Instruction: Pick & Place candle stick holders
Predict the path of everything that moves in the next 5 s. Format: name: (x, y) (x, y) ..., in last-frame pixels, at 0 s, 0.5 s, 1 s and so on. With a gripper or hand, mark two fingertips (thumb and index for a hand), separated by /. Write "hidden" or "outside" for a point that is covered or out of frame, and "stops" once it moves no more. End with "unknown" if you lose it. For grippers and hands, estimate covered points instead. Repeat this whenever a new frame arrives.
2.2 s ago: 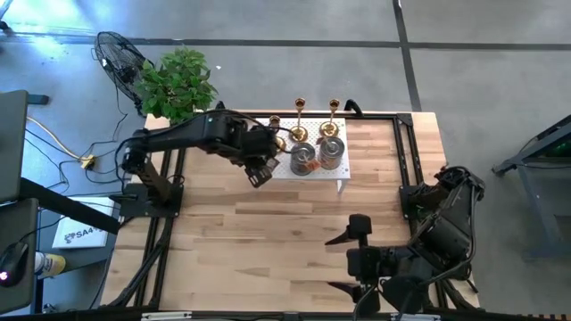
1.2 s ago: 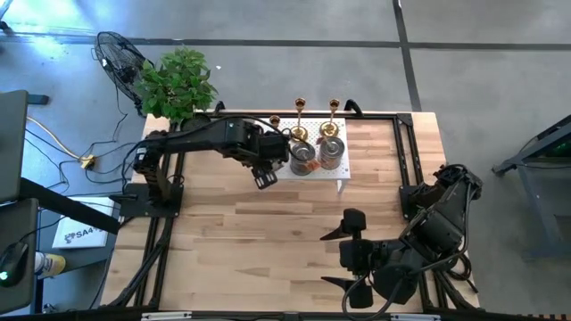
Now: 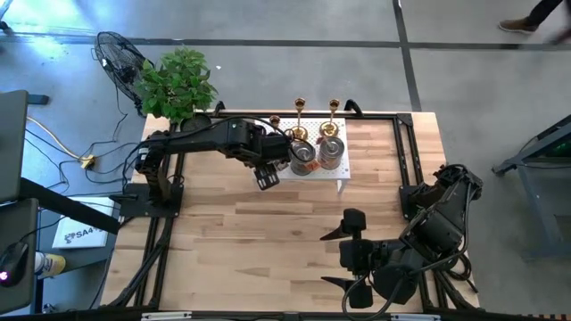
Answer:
robot's left gripper: (261, 155)/(267, 168) (261, 150)/(267, 163) (262, 149)/(267, 163) (261, 146)/(268, 166) (263, 144)/(272, 169) (262, 150)/(269, 174) (275, 175)/(280, 199) (277, 178)/(281, 191) (245, 168)/(245, 169) (182, 132)/(182, 132) (144, 124)/(144, 124)
robot's right gripper: (322, 276)/(321, 240) (322, 277)/(321, 240) (321, 275)/(320, 239) (321, 275)/(320, 239) (321, 277)/(319, 240) (318, 278)/(315, 240) (306, 266)/(305, 230) (310, 244)/(312, 215) (341, 183)/(341, 181) (382, 146)/(382, 145) (420, 112)/(420, 112)

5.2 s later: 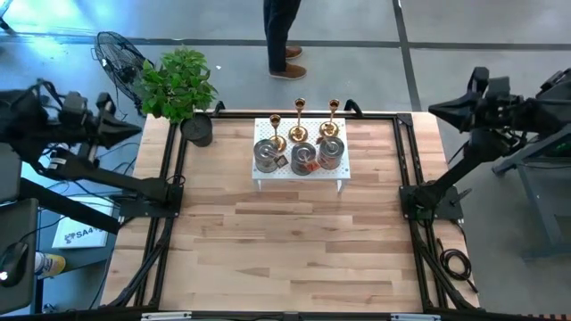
robot's left gripper: (146, 128)/(146, 128) (163, 144)/(163, 144) (171, 156)/(171, 156) (187, 174)/(187, 174) (193, 178)/(193, 178) (209, 183)/(209, 183) (218, 183)/(218, 183) (225, 188)/(225, 188) stops
robot's right gripper: (424, 111)/(424, 111) (430, 115)/(430, 115) (426, 133)/(426, 132) (412, 146)/(412, 146) (395, 161)/(395, 161) (382, 172)/(382, 172) (372, 180)/(372, 180) (368, 184)/(368, 184) (367, 186)/(367, 186) (364, 193)/(364, 193) (361, 196)/(361, 196)

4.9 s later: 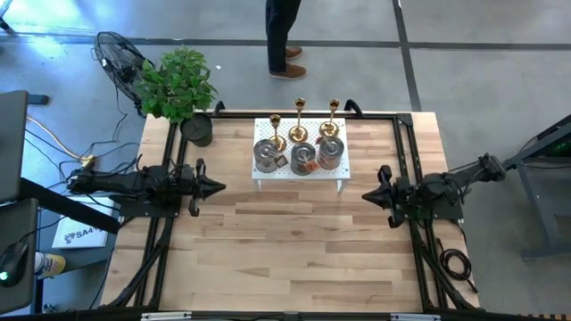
human hand: outside outside outside outside outside outside outside outside (0, 253)/(10, 246) (0, 274)/(4, 265) (0, 267)/(11, 259)

